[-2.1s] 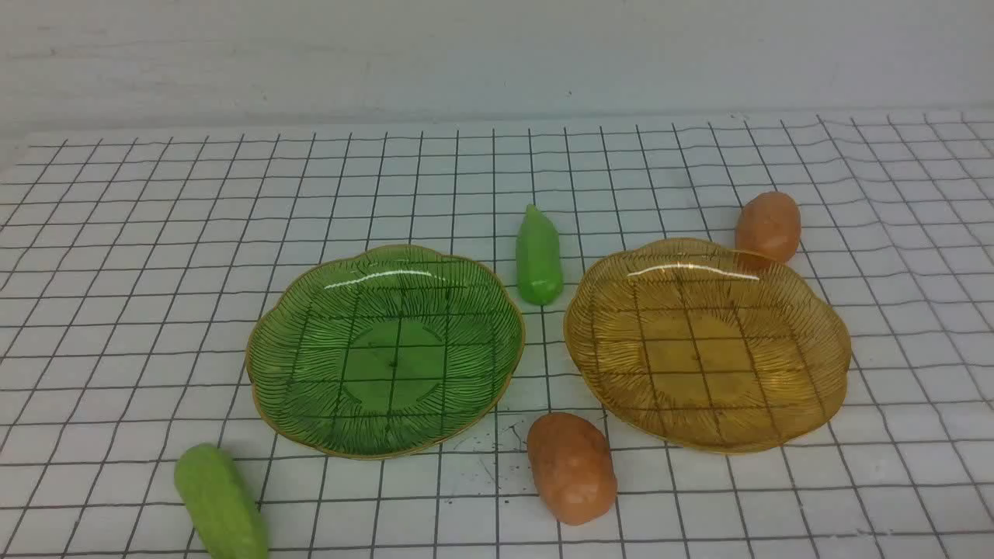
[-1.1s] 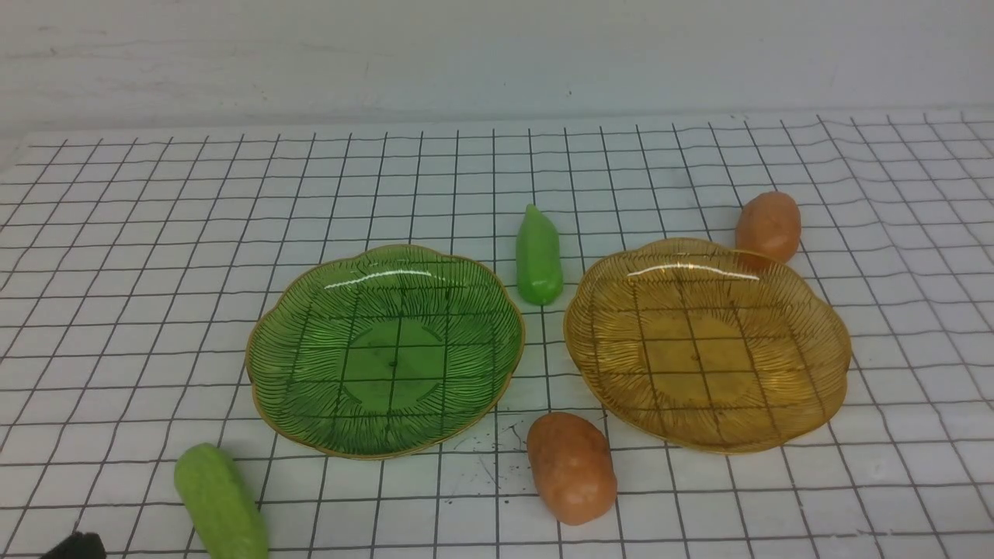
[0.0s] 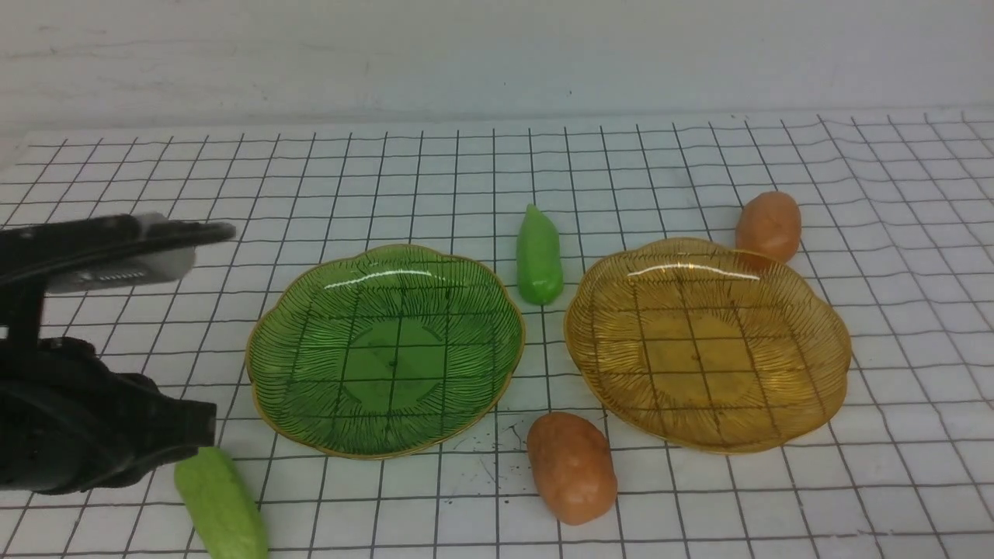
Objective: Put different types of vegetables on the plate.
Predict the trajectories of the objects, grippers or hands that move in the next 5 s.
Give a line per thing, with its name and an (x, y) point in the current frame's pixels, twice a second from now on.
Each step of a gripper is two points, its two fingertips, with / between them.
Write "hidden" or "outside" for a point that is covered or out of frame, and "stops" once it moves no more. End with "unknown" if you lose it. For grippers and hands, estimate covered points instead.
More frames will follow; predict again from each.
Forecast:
light green gourd: (222, 506) (222, 506) (241, 454) (263, 394) (284, 334) (375, 339) (421, 363) stops
brown potato: (572, 467) (572, 467) (572, 467) (572, 467) (572, 467) (572, 467) (577, 464) (591, 473) (732, 379) (773, 361) (759, 371)
robot's left gripper: (194, 432)/(194, 432) (171, 478)/(172, 478) (176, 480)/(241, 458) (198, 501)/(245, 487) (248, 326)/(291, 320) (336, 314)/(398, 319) (339, 325)/(399, 331) (344, 328)/(392, 331) (428, 219)/(428, 219) (552, 185)/(577, 190) (511, 219)/(572, 232)
robot's right gripper: outside outside (905, 493)/(905, 493) (897, 486)/(897, 486) (887, 349)/(887, 348) (657, 417)/(693, 407) (553, 455)/(625, 444) (559, 496)/(615, 489) (708, 368)/(768, 365) (741, 348)/(803, 352) (736, 372)/(803, 378)

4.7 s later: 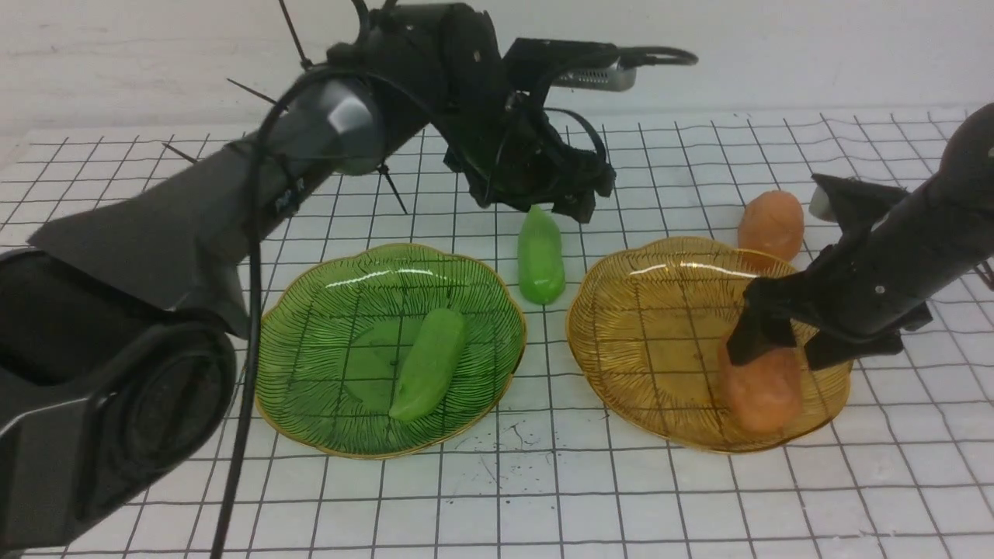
pointed green gourd: (539, 258) (532, 248) (525, 239) (486, 202) (413, 248) (340, 294) (318, 335) (360, 362) stops
brown potato: (760, 377) (758, 368) (757, 359) stops
brown potato: (767, 231) (767, 231) (767, 231) (768, 231) (770, 231) (773, 231) (768, 184) (732, 148) (682, 302) (678, 330) (677, 334)
robot's left gripper: (541, 203)/(590, 211) (504, 224)/(564, 239) (537, 253)/(569, 258) (468, 160)/(506, 173) (378, 219)/(417, 234) (292, 302)/(333, 311) (294, 312)/(340, 323) (260, 310)/(304, 324) (210, 194)/(210, 194) (78, 307)/(78, 307) (91, 395)/(91, 395)
robot's right gripper: (738, 355)/(805, 359) (735, 373)/(801, 379) (735, 370)/(799, 377) (764, 301)/(830, 297) (762, 169)/(827, 175) (747, 214)/(803, 229) (753, 216)/(801, 228) (680, 169)/(735, 177) (655, 293)/(716, 296) (709, 160)/(776, 163) outside

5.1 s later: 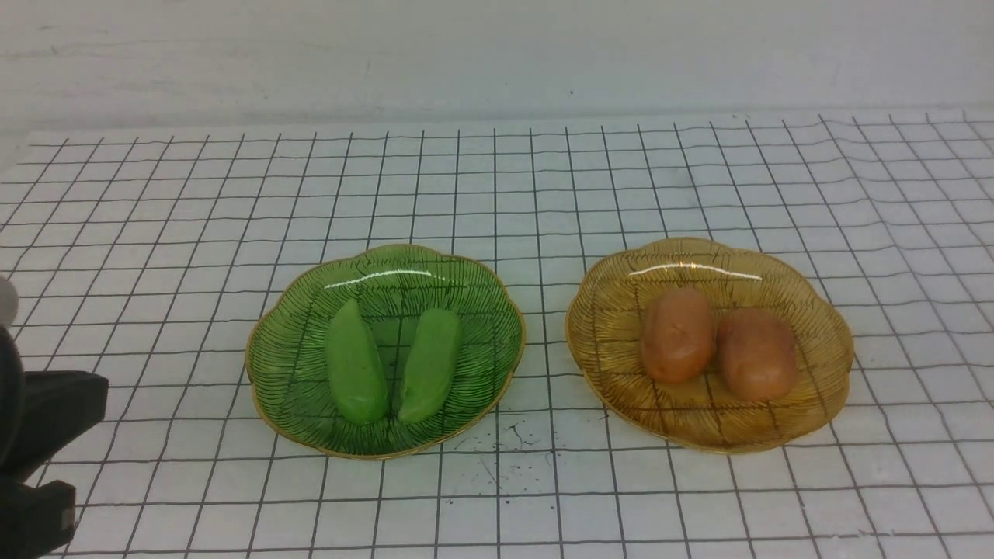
robot's left gripper: (99, 395)/(99, 395) (110, 373)/(110, 373) outside outside (58, 488)/(58, 488) outside stops

